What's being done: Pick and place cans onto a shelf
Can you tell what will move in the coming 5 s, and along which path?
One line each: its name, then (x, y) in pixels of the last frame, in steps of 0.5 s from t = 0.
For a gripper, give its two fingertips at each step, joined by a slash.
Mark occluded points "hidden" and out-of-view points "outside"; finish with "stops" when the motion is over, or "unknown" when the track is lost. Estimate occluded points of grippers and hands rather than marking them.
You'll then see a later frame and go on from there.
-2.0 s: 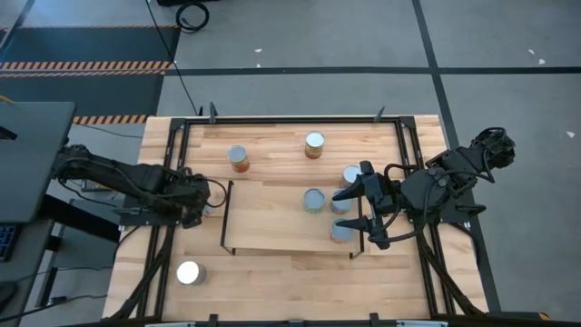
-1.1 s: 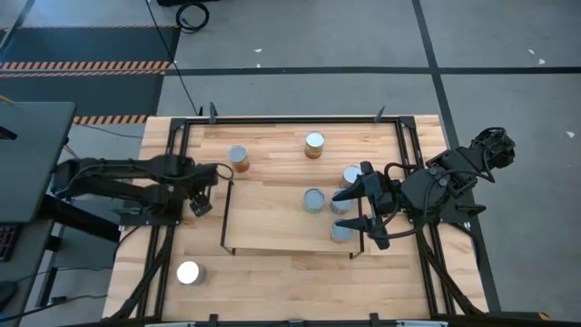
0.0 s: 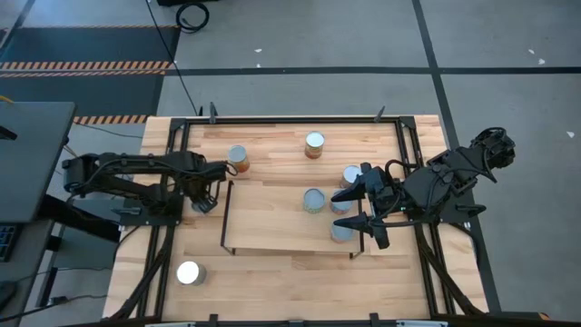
can with white and red label: (205, 207) (201, 200) (218, 203) (236, 206) (271, 228) (285, 230) (291, 227) (296, 224) stops
robot's left gripper: (198, 197)/(199, 198) (190, 191)/(190, 191) (202, 186)/(202, 186) (227, 198)/(227, 198) (269, 220)/(269, 220) (277, 221)/(277, 222) (283, 208)/(285, 215) (279, 179)/(283, 189) (227, 158)/(230, 167) (208, 159)/(212, 167) (210, 156)/(214, 165)
robot's right gripper: (334, 223)/(332, 201) (333, 223)/(331, 201) (333, 222)/(330, 200) (332, 221)/(329, 200) (329, 214)/(326, 191) (323, 214)/(324, 191) (328, 221)/(329, 198) (322, 222)/(322, 199) (280, 237)/(280, 220) (290, 226)/(291, 224) (295, 220)/(296, 219)

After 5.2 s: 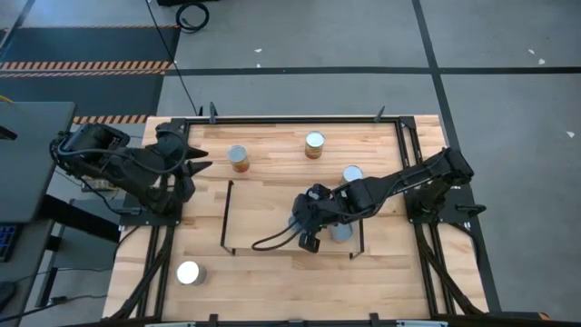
can with white and red label: (300, 223) (305, 225) (311, 226) stops
can with brown label: (314, 145) (314, 145) (314, 145) (314, 145) (314, 145) (314, 145) (314, 145) (314, 145) (314, 145) (308, 144) (283, 171)
robot's left gripper: (208, 155)/(212, 163) (208, 155)/(212, 163) (208, 157)/(212, 166) (207, 154)/(211, 163) (206, 161)/(210, 169) (201, 164)/(212, 171) (193, 150)/(208, 157) (188, 138)/(204, 147) (188, 135)/(203, 145) (191, 129)/(203, 139) (186, 133)/(199, 141)
robot's right gripper: (298, 224)/(298, 224) (315, 228)/(315, 228) (310, 222)/(310, 222) (312, 228)/(312, 228) (304, 199)/(304, 198) (310, 150)/(313, 136) (314, 148)/(316, 127) (307, 148)/(311, 129) (310, 152)/(314, 134) (311, 149)/(315, 135) (280, 166)/(285, 147)

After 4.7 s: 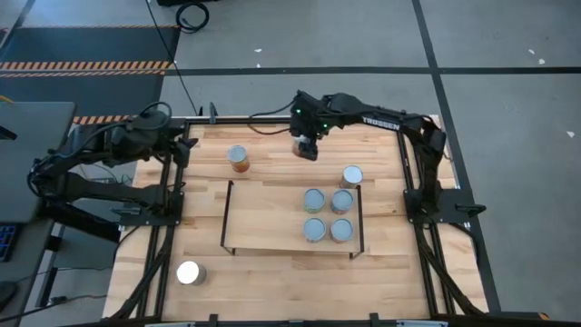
can with brown label: (301, 144) (271, 189) (279, 193) (285, 197) stops
can with orange label: (239, 159) (239, 159) (239, 159) (239, 159) (239, 159) (239, 159) (239, 159) (239, 159) (237, 159) (231, 157) (238, 188)
robot's left gripper: (187, 131)/(199, 139) (188, 136)/(199, 145) (204, 148)/(208, 161) (208, 147)/(211, 161) (212, 140)/(216, 154) (225, 138)/(234, 146) (220, 143)/(236, 147) (228, 149)/(237, 150) (233, 151)/(233, 151) (223, 137)/(223, 137) (225, 175)/(225, 175)
robot's right gripper: (300, 149)/(303, 132) (273, 193)/(278, 172) (280, 204)/(286, 182) (274, 206)/(281, 183) (264, 181)/(273, 158) (286, 169)/(300, 148) (287, 171)/(301, 151) (288, 165)/(302, 144) (292, 168)/(305, 147) (291, 172)/(304, 150) (293, 189)/(301, 163)

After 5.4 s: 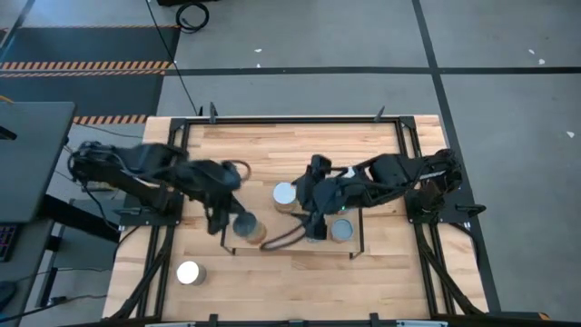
can with orange label: (250, 228) (260, 237) (256, 236) (253, 234) (251, 233) (260, 232) (279, 228) stops
robot's left gripper: (244, 212)/(244, 212) (261, 223)/(261, 223) (257, 217)/(257, 221) (235, 191)/(233, 202) (194, 159)/(192, 168) (193, 160)/(191, 168) (193, 160)/(191, 169) (192, 163)/(189, 172) (194, 189)/(190, 197) (169, 251)/(167, 259) (161, 283)/(154, 302)
robot's right gripper: (288, 214)/(292, 185) (288, 229)/(289, 200) (288, 238)/(286, 208) (260, 240)/(259, 213) (244, 231)/(244, 229) (252, 231)/(252, 231) (275, 227)/(275, 226) (276, 225)/(277, 224) (274, 221)/(274, 221) (289, 205)/(289, 205) (290, 202)/(293, 193)

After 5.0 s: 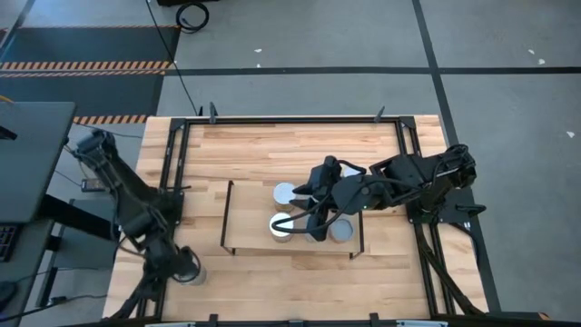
can with blue and yellow label: (192, 273) (192, 273) (192, 273) (192, 273) (192, 273) (193, 273) (190, 271) (204, 229) (236, 194) (246, 193) (245, 197)
robot's left gripper: (160, 283)/(154, 302) (171, 271)/(166, 291) (172, 269)/(171, 285) (176, 263)/(172, 288) (189, 261)/(183, 285) (200, 263)/(193, 288) (194, 260)/(188, 282) (193, 218)/(187, 244) (237, 172)/(236, 195) (242, 179)/(241, 201) (239, 181)/(239, 203)
robot's right gripper: (290, 202)/(293, 192) (290, 202)/(294, 189) (289, 203)/(294, 189) (289, 200)/(294, 186) (290, 203)/(295, 189) (290, 208)/(294, 194) (291, 213)/(295, 199) (292, 213)/(294, 198) (304, 174)/(308, 161) (320, 171)/(324, 158) (321, 159)/(324, 145)

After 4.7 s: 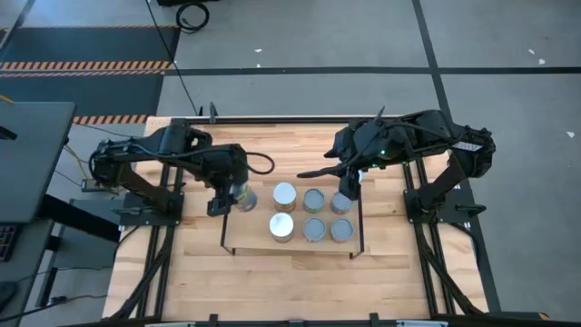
can with grey label: (351, 177) (351, 177) (351, 177) (351, 177) (351, 177) (351, 177) (351, 177) (349, 177) (345, 176) (340, 175) (322, 162)
robot's left gripper: (237, 180)/(237, 202) (243, 183)/(243, 204) (247, 183)/(248, 207) (252, 183)/(251, 207) (254, 180)/(254, 204) (258, 181)/(258, 205) (261, 161)/(262, 188) (228, 107)/(235, 126) (241, 87)/(250, 103) (230, 67)/(241, 83) (231, 68)/(242, 83)
robot's right gripper: (321, 170)/(324, 156) (321, 156)/(324, 142) (320, 156)/(324, 143) (320, 156)/(324, 143) (320, 157)/(324, 143) (320, 157)/(324, 144) (330, 151)/(336, 141) (345, 153)/(348, 151) (354, 171)/(354, 171) (352, 173)/(352, 173) (326, 152)/(326, 152)

